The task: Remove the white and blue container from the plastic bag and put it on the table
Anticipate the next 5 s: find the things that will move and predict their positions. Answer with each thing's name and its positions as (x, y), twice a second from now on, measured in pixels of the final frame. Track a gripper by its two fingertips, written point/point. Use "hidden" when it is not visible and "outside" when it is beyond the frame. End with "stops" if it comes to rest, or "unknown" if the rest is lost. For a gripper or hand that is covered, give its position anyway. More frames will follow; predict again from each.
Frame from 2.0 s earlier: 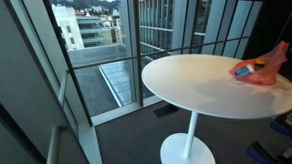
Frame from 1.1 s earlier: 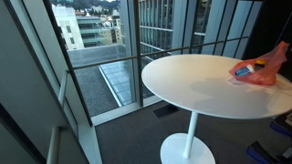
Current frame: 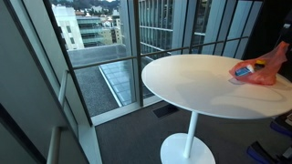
white and blue container: (244, 71) (244, 71) (244, 71) (244, 71) (244, 71) (244, 71) (244, 71) (244, 71) (244, 72) (239, 70) (238, 67)
gripper: outside/(284, 35) (287, 36)/(277, 39) (277, 41)/(266, 44) (268, 53)/(257, 56) (266, 61)/(254, 63) (264, 62)/(253, 64) (262, 65)/(250, 67) (262, 68)/(250, 70) (257, 69)/(245, 70) (250, 70)/(243, 70) (247, 65)/(240, 66)

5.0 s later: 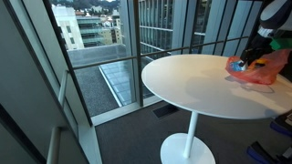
white and blue container: (238, 67) (240, 65) (247, 62) (257, 62) (255, 65) (251, 67) (250, 67) (240, 69) (236, 75) (236, 80) (238, 84)
gripper: (247, 65)/(240, 66) (249, 64)/(243, 65) (259, 58)/(253, 59) (271, 58)/(265, 60) (268, 61)/(262, 63) (264, 62)/(258, 64) (262, 63)/(257, 65) (251, 63)/(246, 65) (246, 68)/(242, 70) (245, 73)/(240, 76) (246, 76)/(242, 78)

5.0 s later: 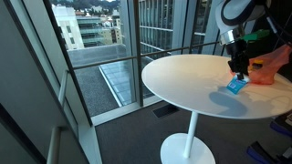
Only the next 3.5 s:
gripper: (246, 76)/(242, 78) (246, 75)/(241, 78) (246, 74)/(240, 78) (242, 71)/(233, 77) (231, 64)/(222, 69) (237, 58)/(228, 63) (255, 45)/(244, 50) (265, 29)/(255, 30)

